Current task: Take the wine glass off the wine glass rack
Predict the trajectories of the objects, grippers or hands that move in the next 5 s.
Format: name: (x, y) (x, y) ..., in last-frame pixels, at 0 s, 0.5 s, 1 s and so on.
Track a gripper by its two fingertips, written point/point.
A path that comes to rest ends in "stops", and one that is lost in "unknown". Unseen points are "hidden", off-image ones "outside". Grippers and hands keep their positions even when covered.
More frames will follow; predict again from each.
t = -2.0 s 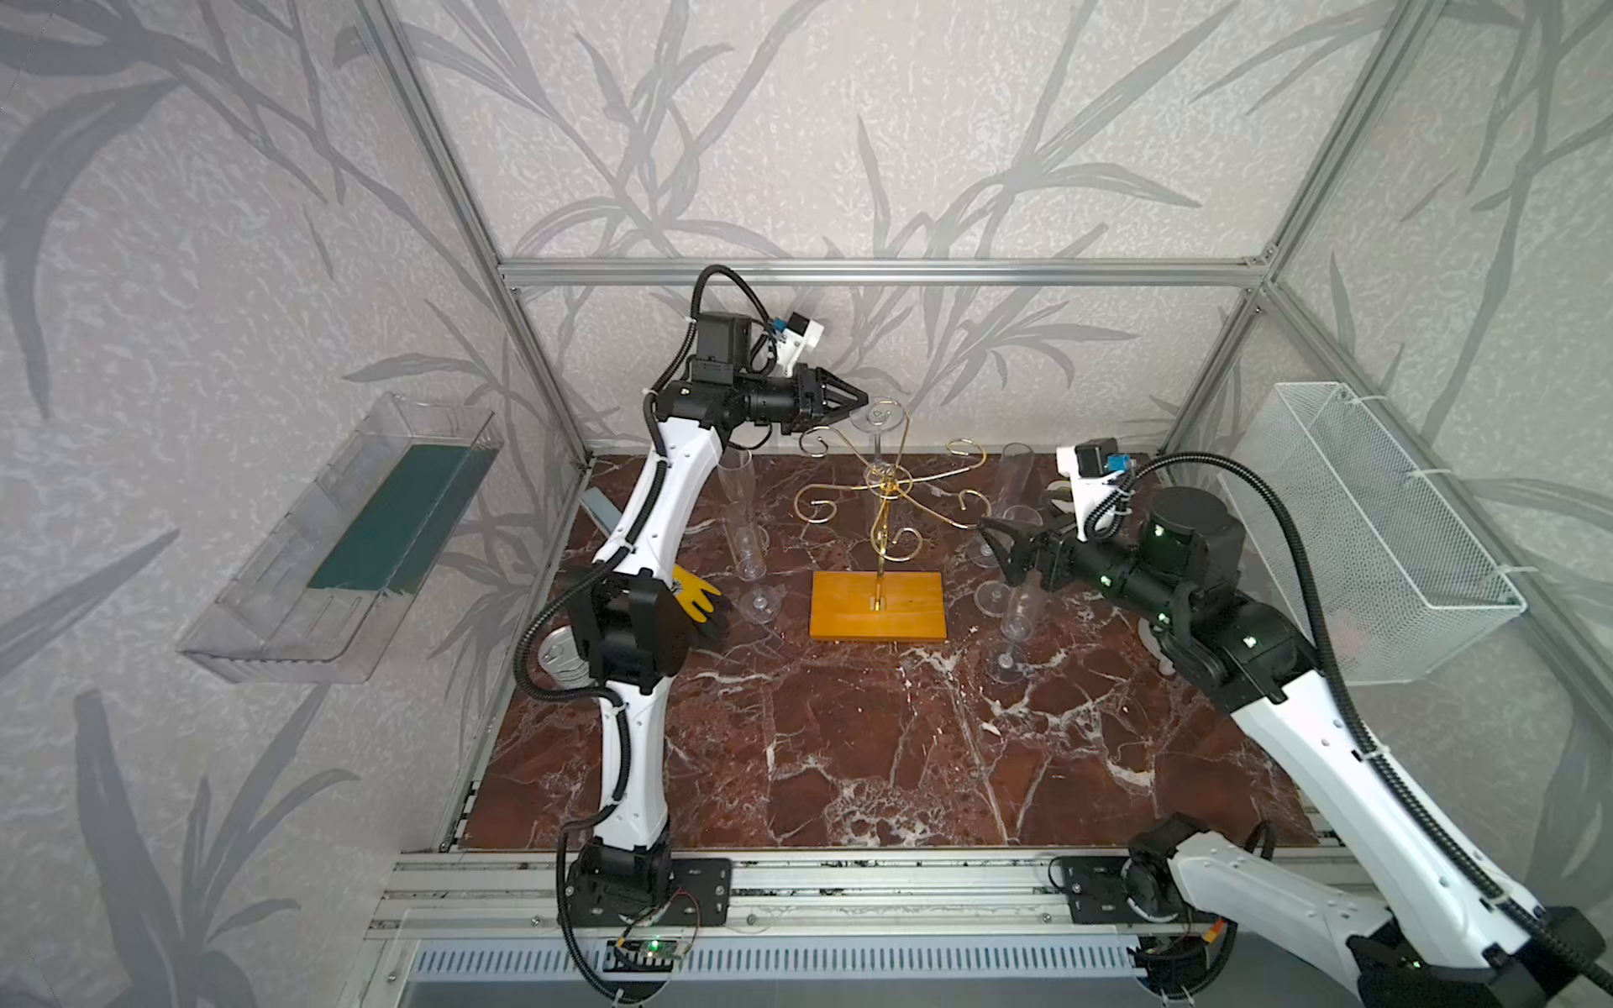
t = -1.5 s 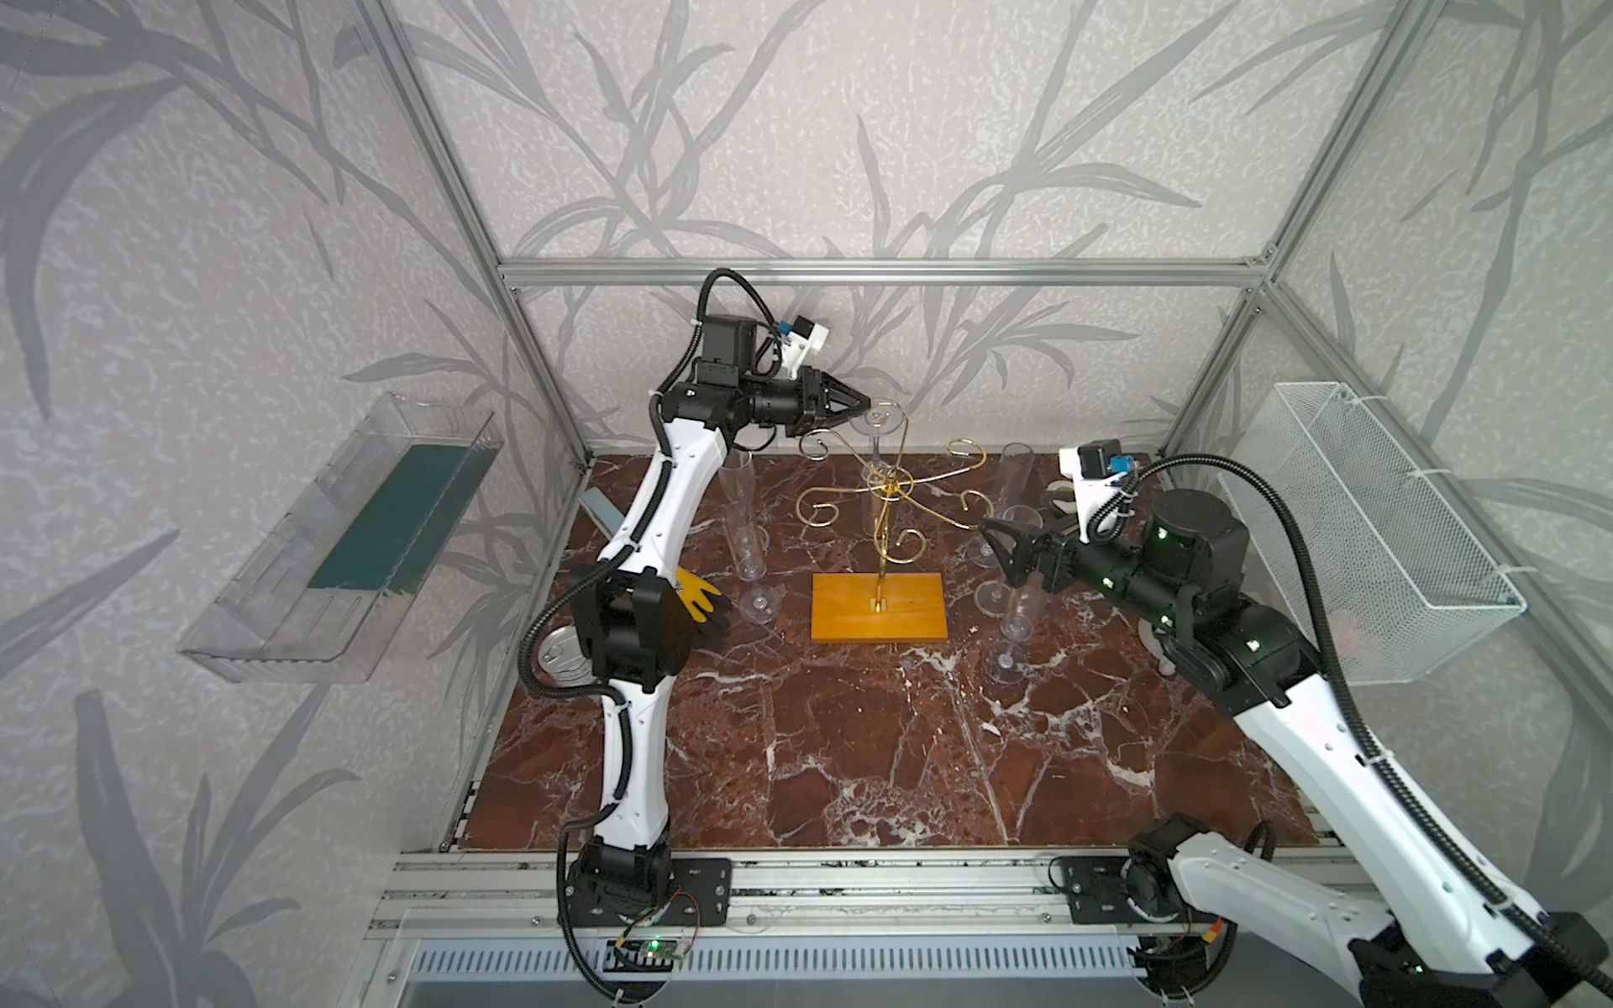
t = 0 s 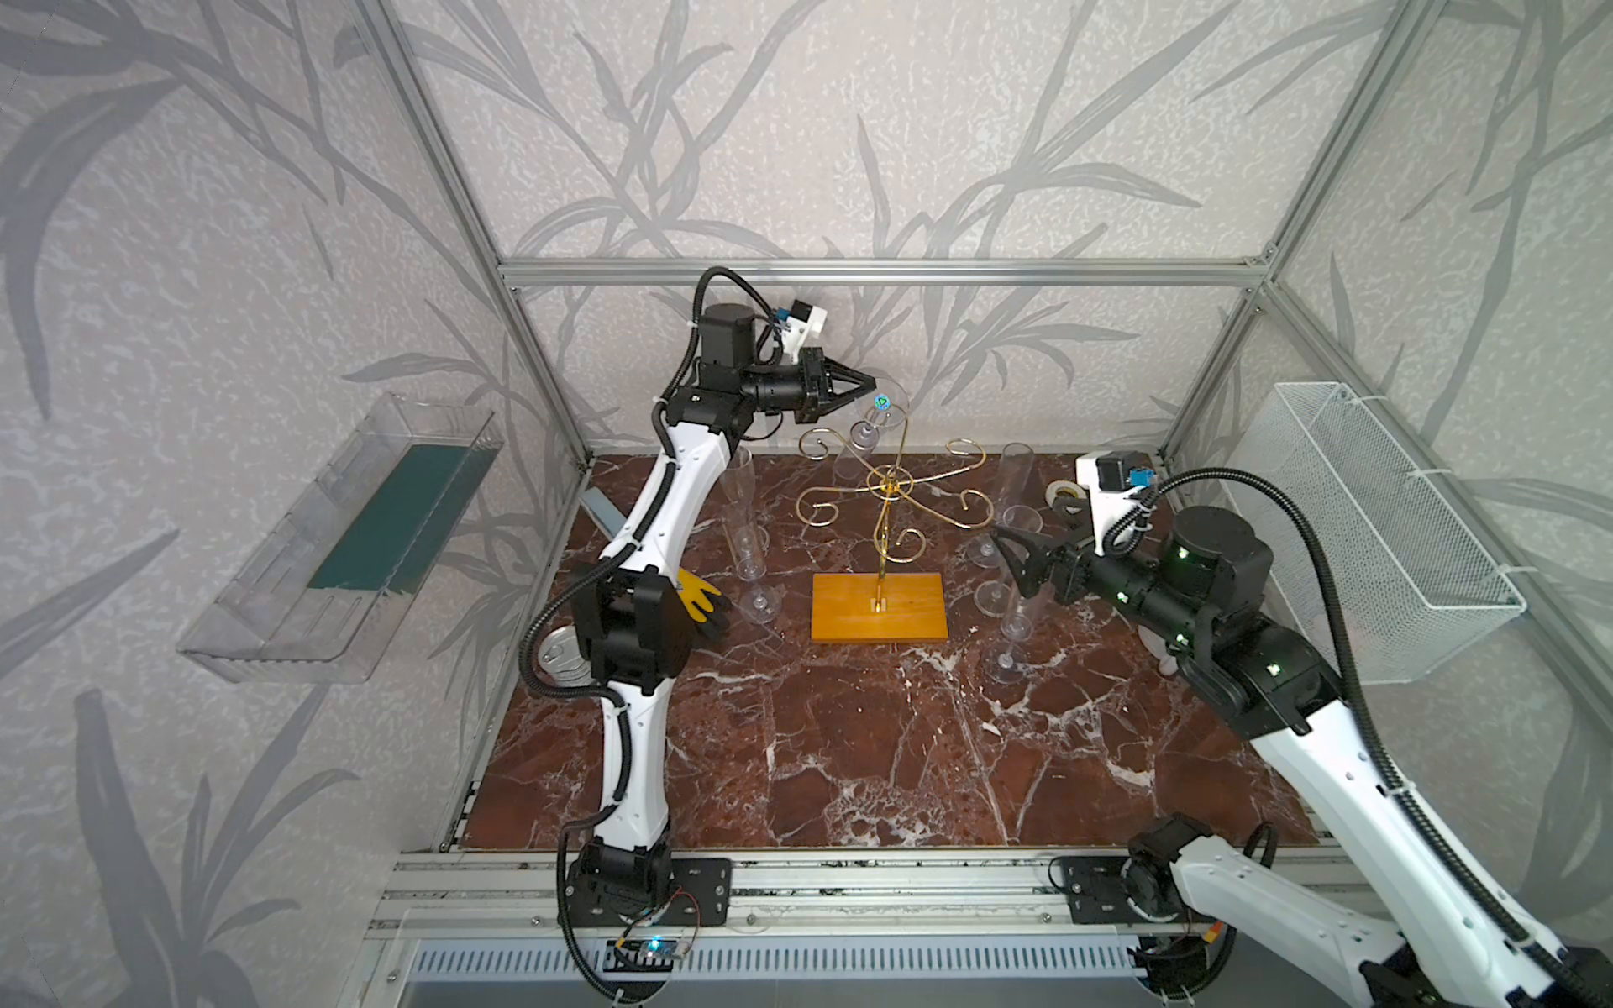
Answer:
clear wine glass: (859, 446) (864, 445) (868, 444) (872, 444) (852, 441) (853, 409) (853, 392) (848, 397) (905, 422) (922, 428) (920, 426)
robot's left gripper: (875, 383)/(876, 381) (886, 380)/(887, 379) (891, 384)/(892, 382) (886, 386)/(887, 385) (867, 387)/(868, 386) (838, 366)/(840, 365) (863, 386)/(866, 388) (900, 517)/(902, 522) (945, 572)/(945, 576) (950, 571)/(950, 574) (948, 570)/(948, 589)
robot's right gripper: (993, 530)/(1052, 503) (994, 531)/(1053, 505) (998, 535)/(1056, 509) (1007, 540)/(1067, 514) (1006, 543)/(1065, 519) (1007, 543)/(1066, 519) (1018, 512)/(1081, 489) (1012, 463)/(1065, 436) (941, 520)/(973, 483) (910, 534)/(922, 516) (911, 529)/(914, 524)

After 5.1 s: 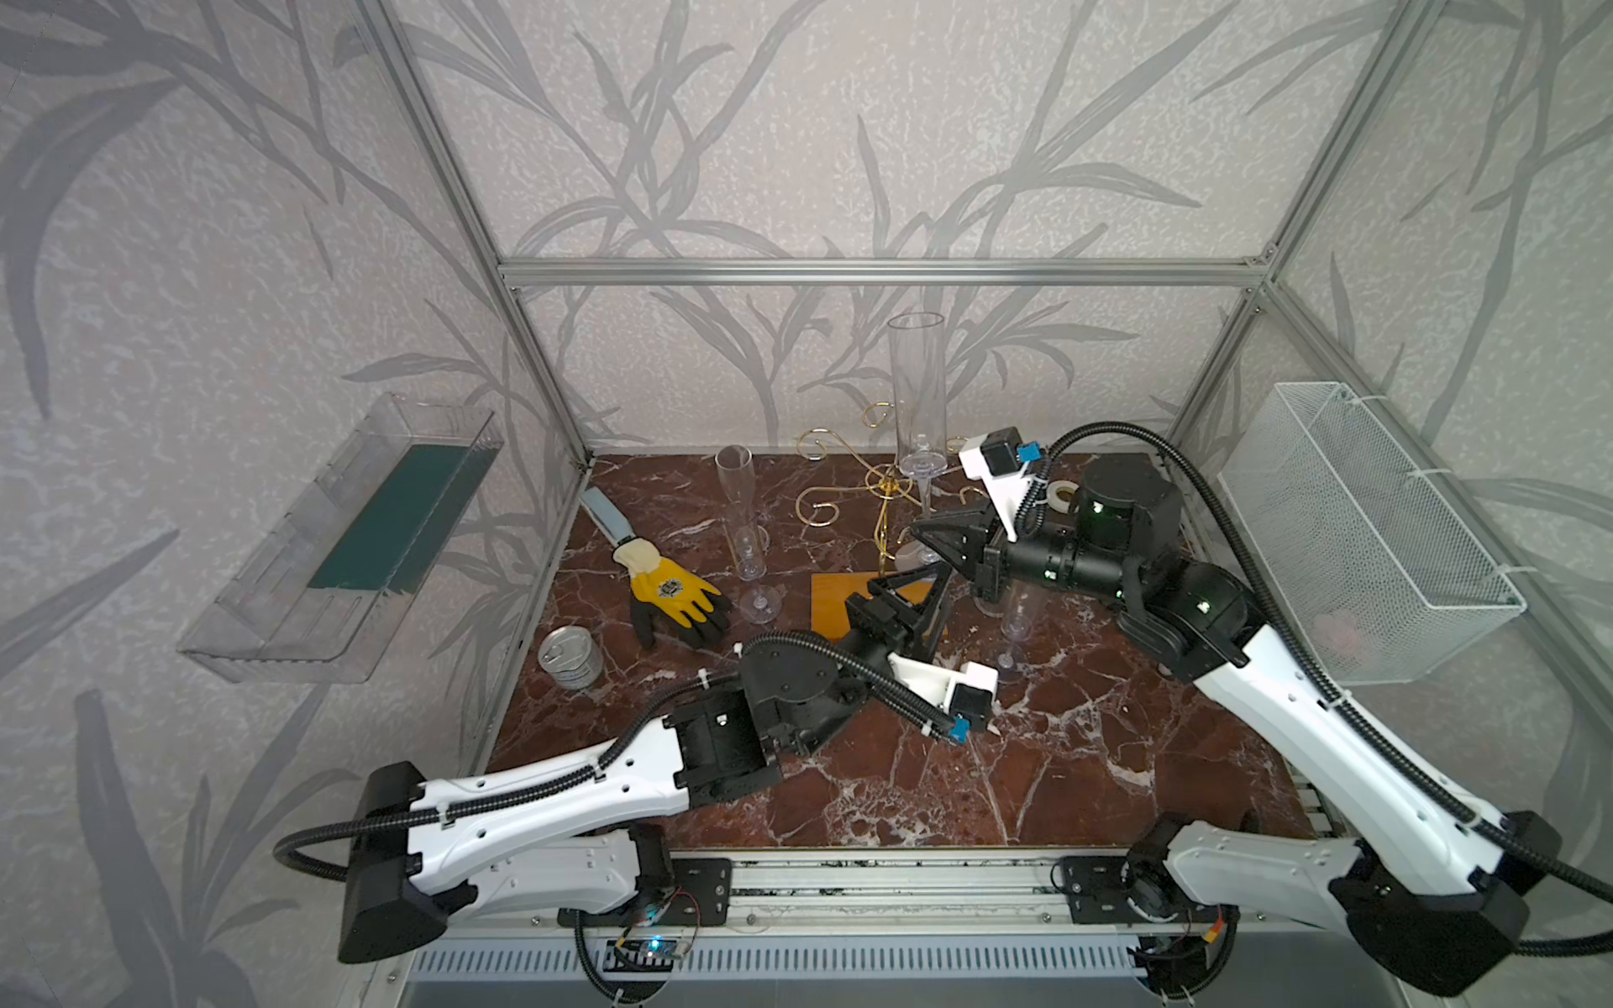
clear wine glass: (920, 426) (960, 438) (905, 557) (894, 601) (887, 630) (885, 638) (837, 658) (776, 642) (764, 629) stops
robot's left gripper: (949, 569)/(949, 600) (834, 527)/(886, 581) (812, 536)/(860, 587) (870, 570)/(904, 613) (895, 582)/(919, 611) (896, 592)/(913, 614) (834, 615)/(856, 638) (759, 619)/(790, 633) (737, 618)/(769, 626) (743, 608)/(774, 614) (747, 604)/(778, 609)
robot's right gripper: (911, 529)/(915, 524) (938, 536)/(942, 529) (913, 642)/(915, 635) (905, 680)/(907, 673) (902, 700)/(905, 693) (901, 709)/(913, 680) (924, 696)/(965, 625) (938, 684)/(985, 616) (949, 676)/(999, 610) stops

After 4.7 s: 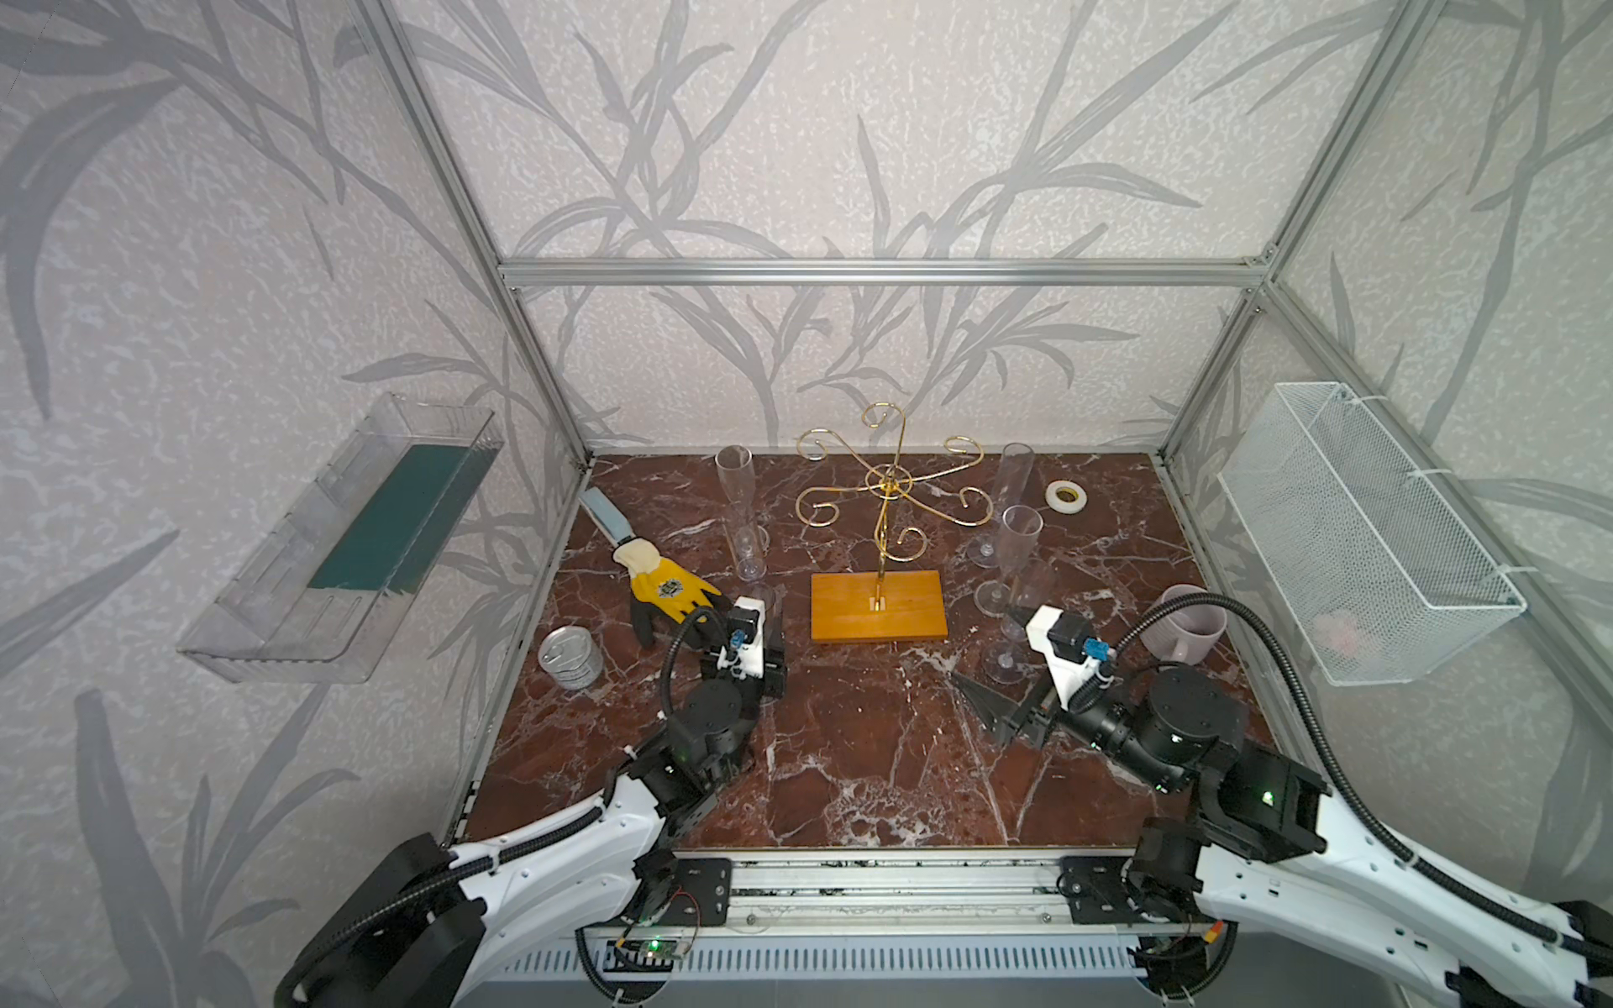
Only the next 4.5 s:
robot's left gripper: (746, 607)/(777, 613) (751, 602)/(781, 607) (745, 602)/(793, 609) (725, 593)/(796, 607) (727, 516)/(808, 550) (556, 439)/(654, 443) (559, 591)/(629, 565) (616, 614)/(677, 599) (624, 594)/(685, 582) (625, 594)/(687, 582)
robot's right gripper: (954, 675)/(1005, 610) (956, 674)/(1008, 609) (960, 673)/(1013, 609) (961, 672)/(1014, 607) (917, 616)/(970, 529) (1083, 434)/(1173, 403) (1077, 586)/(1147, 585) (1061, 610)/(1124, 613) (1040, 591)/(1102, 588) (1040, 591)/(1102, 587)

